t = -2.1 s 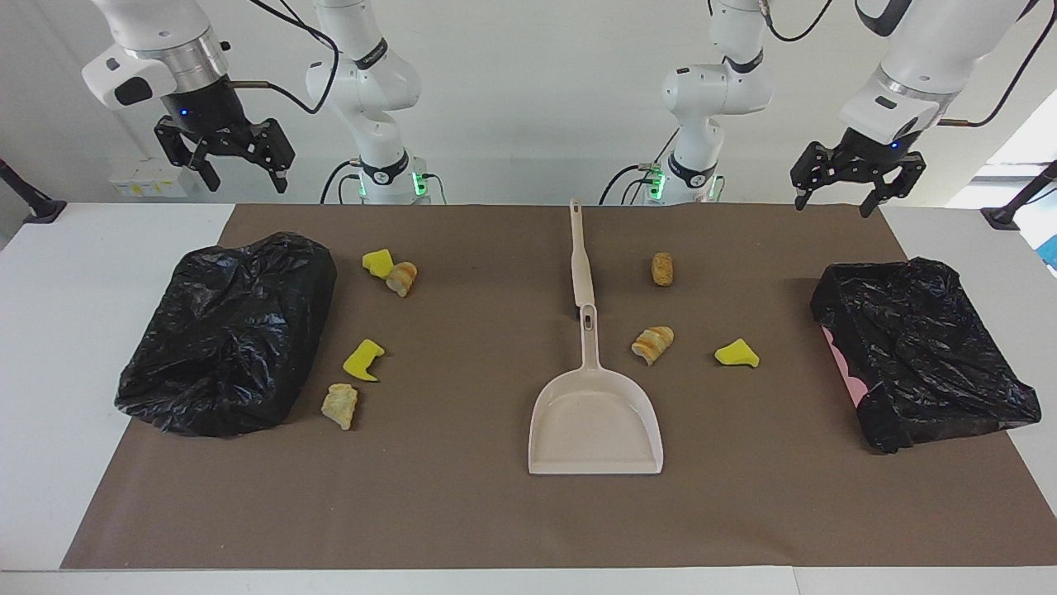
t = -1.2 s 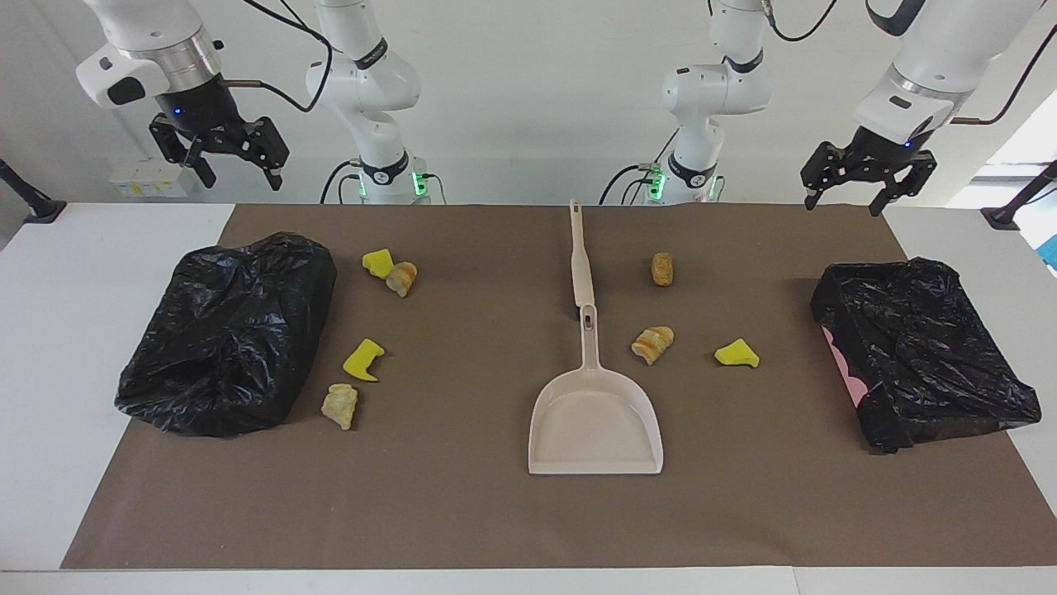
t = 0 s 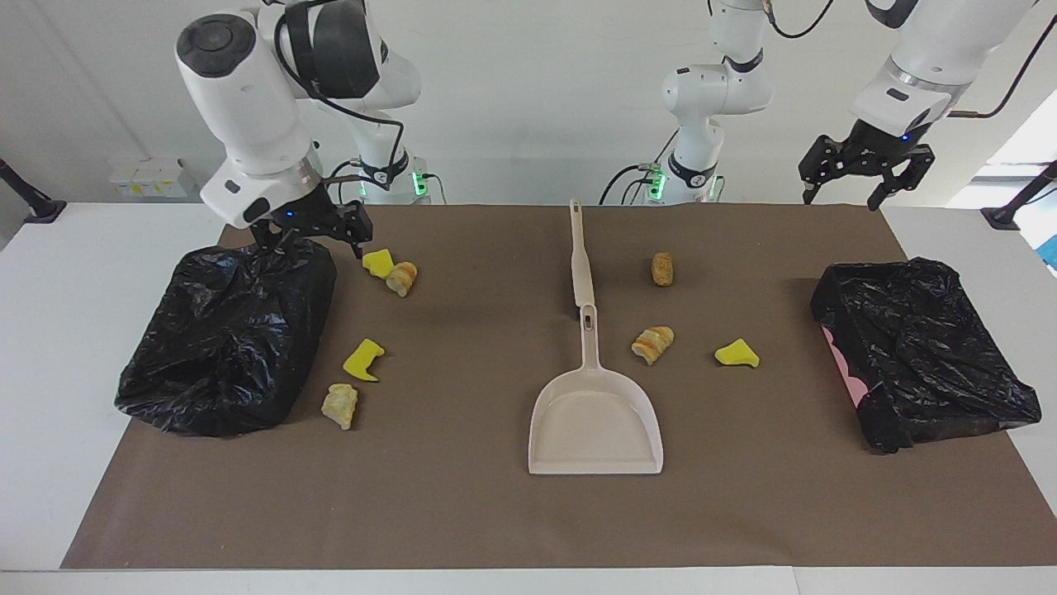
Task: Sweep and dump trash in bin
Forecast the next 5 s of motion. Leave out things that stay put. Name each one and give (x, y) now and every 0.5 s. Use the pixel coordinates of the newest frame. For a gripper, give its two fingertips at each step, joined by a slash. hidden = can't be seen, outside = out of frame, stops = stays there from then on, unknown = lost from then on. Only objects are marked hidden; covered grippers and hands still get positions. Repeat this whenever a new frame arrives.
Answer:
beige dustpan: (595, 413) (595, 413) (595, 413) (595, 413) (595, 413) (595, 413) (592, 416) (578, 423) (569, 425) (553, 414) (551, 372)
beige hand brush: (581, 264) (581, 264) (581, 264) hidden hidden hidden hidden hidden (593, 286) (634, 296) (723, 320)
robot's left gripper: (812, 200)/(873, 205) (747, 188)/(805, 197) (633, 177)/(681, 187) (577, 191)/(620, 198) (564, 217)/(603, 222) (559, 226)/(597, 230) (571, 234)/(585, 235) (574, 240)/(584, 241) (590, 250)/(601, 250) (641, 257)/(653, 257) (733, 280)/(746, 280)
robot's right gripper: (290, 253)/(350, 249) (372, 307)/(428, 304) (472, 324)/(524, 323) (545, 334)/(593, 337) (565, 333)/(604, 336) (574, 333)/(602, 335) (571, 341)/(588, 342) (559, 348)/(576, 347) (534, 344)/(552, 341) (499, 339)/(515, 331) (482, 315)/(490, 303)

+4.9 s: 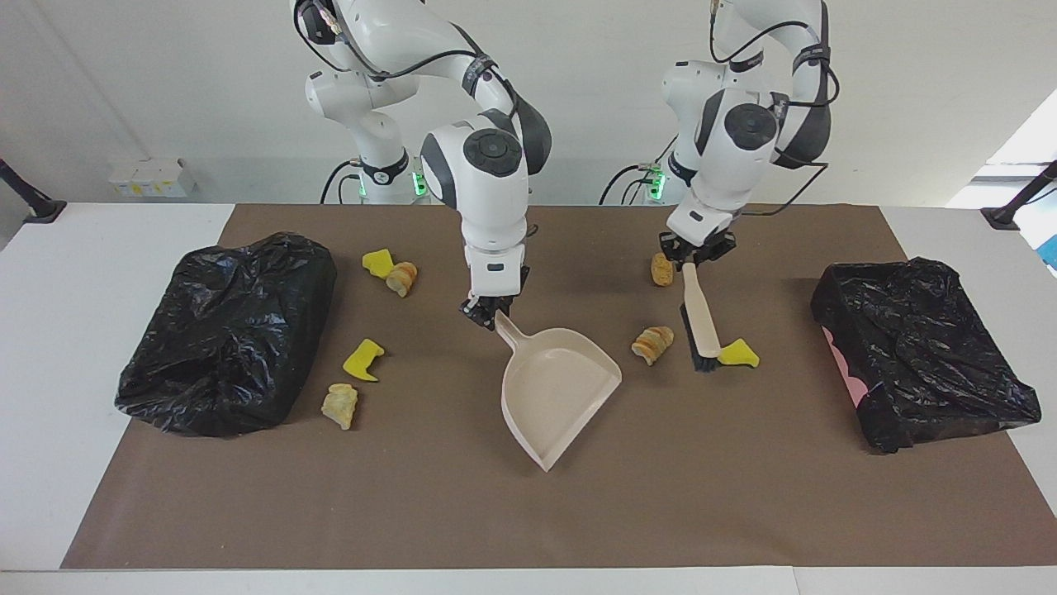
beige dustpan: (553, 385) (544, 339) (548, 334) (550, 332) (550, 332) (552, 329) (553, 327) (554, 326) (558, 319) stops
beige hand brush: (699, 316) (785, 331) (765, 332) (735, 330) (678, 319) (603, 293) (607, 282) (621, 267) (668, 250) (687, 246) (677, 248)
yellow sponge piece: (737, 354) (737, 354) (730, 353) (707, 345) (653, 326) (581, 308) (579, 304) (576, 296) (571, 288) stops
croissant piece: (652, 344) (652, 344) (652, 344) (649, 342) (634, 337) (585, 333) (586, 330) (576, 324) (576, 314) (580, 307) (580, 305)
robot's left gripper: (705, 275)/(718, 275) (771, 284)/(783, 284) (747, 286)/(759, 287) (693, 278)/(704, 280) (624, 263)/(636, 266) (595, 252)/(606, 253) (603, 229)/(614, 230) (616, 211)/(627, 210) (640, 212)/(651, 207) (655, 205)/(664, 200) (625, 228)/(634, 222)

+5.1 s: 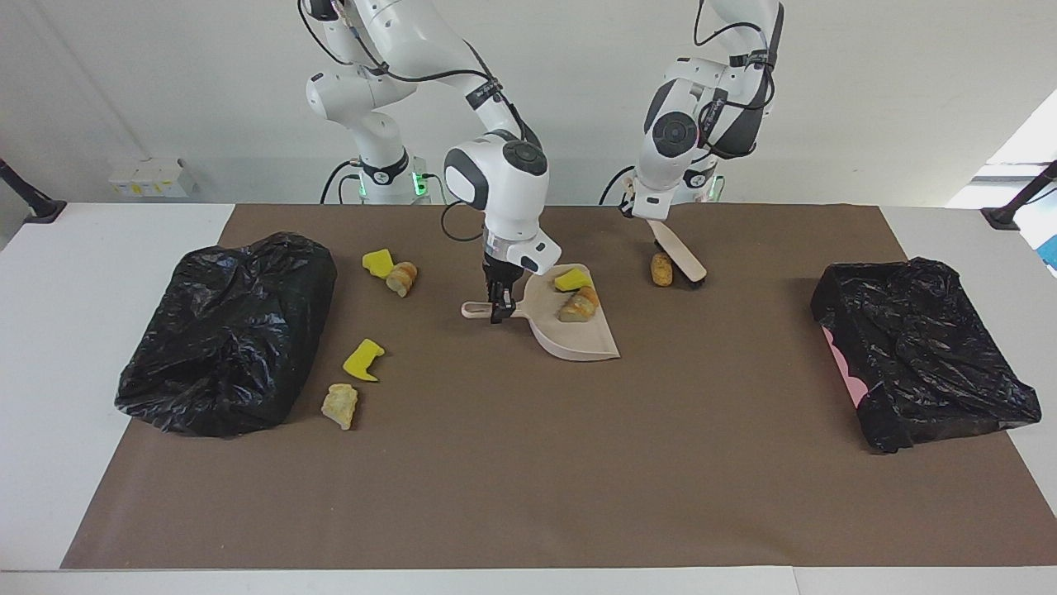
beige dustpan: (561, 312) (563, 312) (557, 314) (556, 314) (544, 319) (502, 318) (328, 333) (213, 315) (178, 306) (171, 290) (153, 275)
beige hand brush: (676, 248) (634, 279) (599, 281) (596, 279) (617, 279) (601, 253) (578, 225) (576, 228) (574, 229) (565, 221) (563, 220)
yellow sponge piece: (571, 279) (571, 279) (561, 284) (558, 284) (549, 289) (514, 285) (357, 295) (249, 280) (222, 275) (245, 279) (249, 290)
croissant piece: (580, 304) (575, 305) (554, 312) (548, 311) (536, 316) (497, 315) (326, 325) (212, 303) (183, 296) (213, 295) (226, 299)
brown oval bread roll: (662, 268) (619, 301) (586, 310) (575, 317) (564, 324) (525, 323) (349, 340) (228, 324) (197, 316) (227, 321) (251, 337)
robot's left gripper: (622, 234)/(630, 228) (604, 247)/(613, 244) (571, 242)/(581, 240) (568, 236)/(579, 235) (597, 232)/(607, 231) (579, 198)/(590, 198) (561, 193)/(571, 192) (559, 197)/(569, 197) (555, 205)/(574, 202) (552, 210)/(589, 205) (607, 236)/(653, 237)
robot's right gripper: (497, 322)/(494, 311) (497, 322)/(495, 311) (488, 327)/(486, 316) (486, 328)/(485, 316) (464, 325)/(464, 313) (390, 323)/(393, 309) (250, 325)/(258, 310) (108, 287)/(120, 274) (75, 264)/(88, 251) (54, 230)/(69, 218) (29, 208)/(44, 196)

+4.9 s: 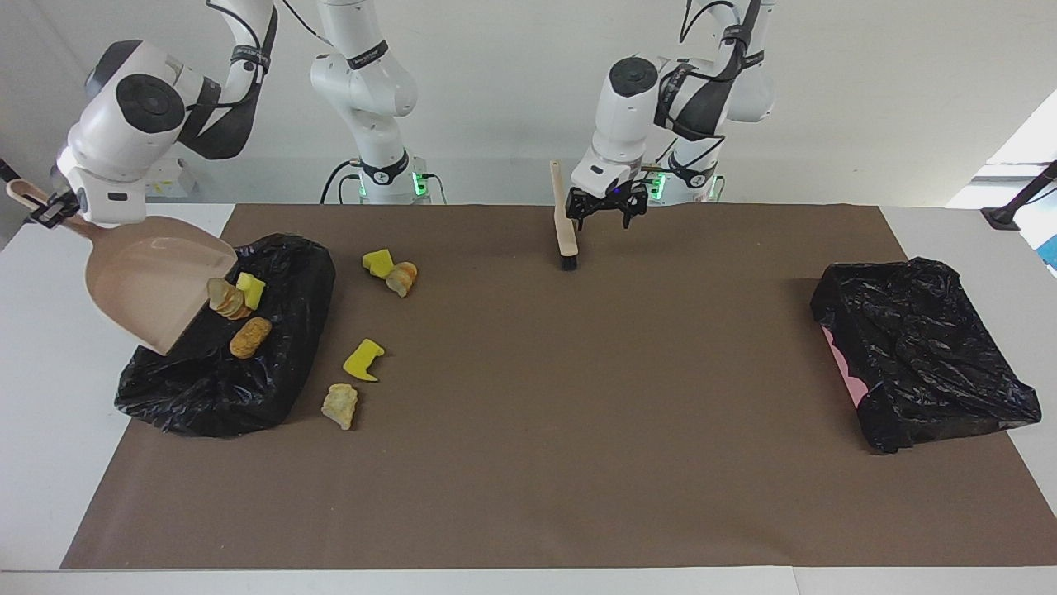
beige dustpan: (147, 276) (167, 271) (263, 303) (353, 344) (384, 355) (398, 362) (399, 368) (420, 372) (471, 379) (535, 389) (560, 397)
robot's left gripper: (587, 231)/(630, 229) (660, 236)/(712, 239) (742, 208)/(802, 213) (776, 195)/(837, 199) (776, 194)/(837, 198) (795, 190)/(856, 193) (785, 190)/(846, 194) (795, 192)/(855, 195) (796, 190)/(856, 193) (792, 185)/(852, 189) (788, 180)/(848, 184)
robot's right gripper: (45, 222)/(59, 210) (54, 212)/(69, 201) (175, 262)/(189, 251) (288, 299)/(302, 289) (348, 291)/(364, 285) (375, 289)/(392, 285) (395, 295)/(412, 293) (440, 297)/(457, 296) (504, 308)/(521, 309) (555, 319)/(570, 319) (555, 327)/(570, 327)

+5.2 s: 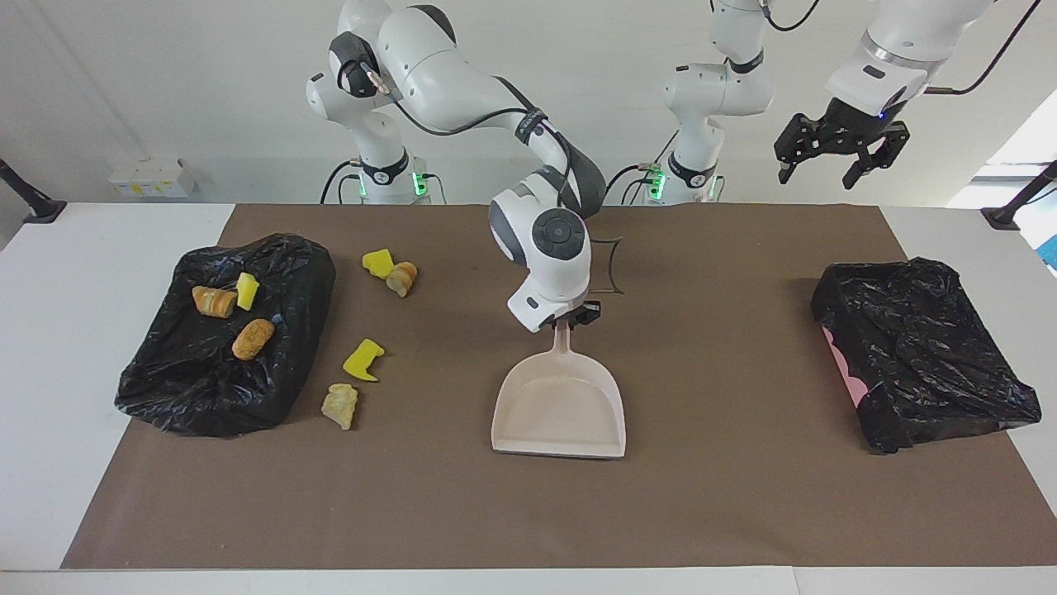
beige hand brush: hidden hidden hidden (563, 220) (563, 220) (563, 220) (563, 220) (563, 220) (560, 227) (541, 239) (485, 256)
robot's left gripper: (785, 179)/(845, 184) (782, 180)/(842, 184) (782, 180)/(842, 184) (760, 206)/(820, 212) (713, 240)/(770, 251) (662, 258)/(716, 273) (590, 300)/(639, 312) (565, 311)/(612, 323) (564, 316)/(612, 327) (559, 324)/(605, 333) (542, 328)/(584, 333)
robot's right gripper: (556, 327)/(571, 328) (556, 326)/(573, 327) (543, 303)/(588, 305) (545, 249)/(589, 249) (546, 223)/(587, 222) (544, 190)/(582, 188) (548, 190)/(578, 189) (554, 190)/(575, 189) (558, 194)/(568, 194) (542, 200)/(552, 201) (495, 216)/(506, 219)

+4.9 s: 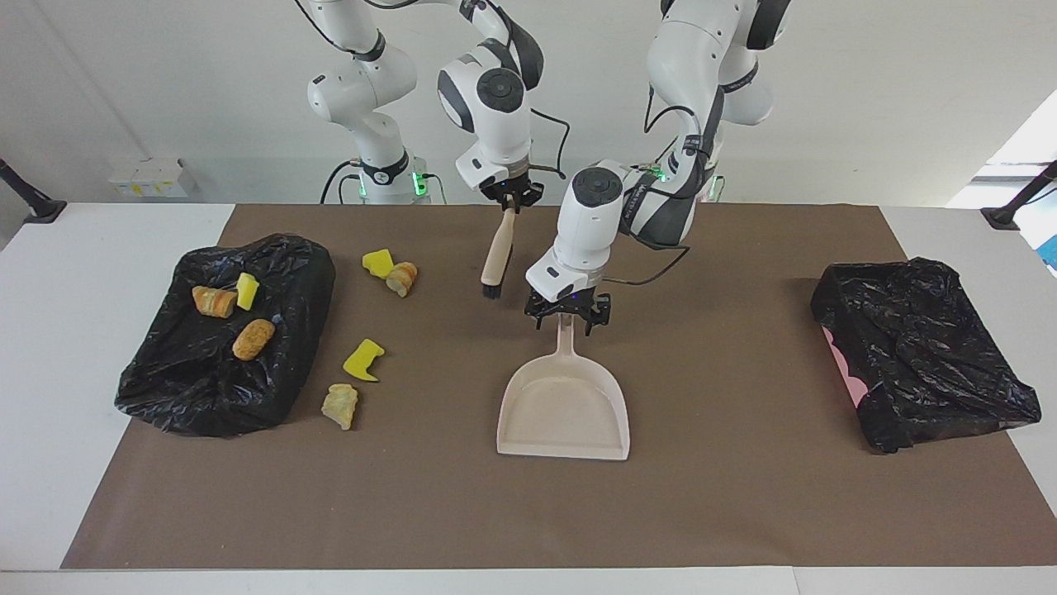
beige dustpan: (563, 397) (563, 400) (570, 395) (572, 374) (565, 342) (555, 329) (552, 320) (550, 316) (553, 324) stops
beige hand brush: (499, 251) (450, 269) (405, 247) (381, 237) (390, 256) (425, 299) (443, 318) (402, 341) (343, 370) (367, 372) (458, 346)
yellow sponge piece: (378, 263) (378, 263) (378, 263) (379, 264) (391, 285) (429, 333) (450, 361) (441, 371) (439, 372) (439, 372) (493, 365)
croissant piece: (401, 278) (401, 278) (401, 278) (401, 278) (418, 280) (438, 285) (443, 299) stops
curved yellow sponge piece: (363, 359) (363, 359) (363, 359) (363, 359) (363, 359) (363, 359) (363, 359) (363, 359) (363, 359) (390, 348) (438, 329)
pale croissant piece: (340, 405) (340, 405) (340, 405) (340, 405) (340, 405) (340, 405) (340, 405) (340, 405) (342, 405) (353, 401) (381, 391)
robot's left gripper: (541, 328)/(585, 333) (559, 335)/(579, 337) (576, 331)/(591, 334) (614, 304)/(626, 313) (624, 300)/(631, 312) (612, 296)/(617, 308) stops
robot's right gripper: (507, 208)/(518, 211) (467, 226)/(478, 230) (418, 199)/(427, 205) (405, 189)/(414, 195) (418, 218)/(426, 224) (454, 262)/(463, 267) (457, 280)/(468, 285) (374, 308)/(386, 311) (331, 325)/(344, 326) (387, 316)/(399, 314) (471, 287)/(482, 282)

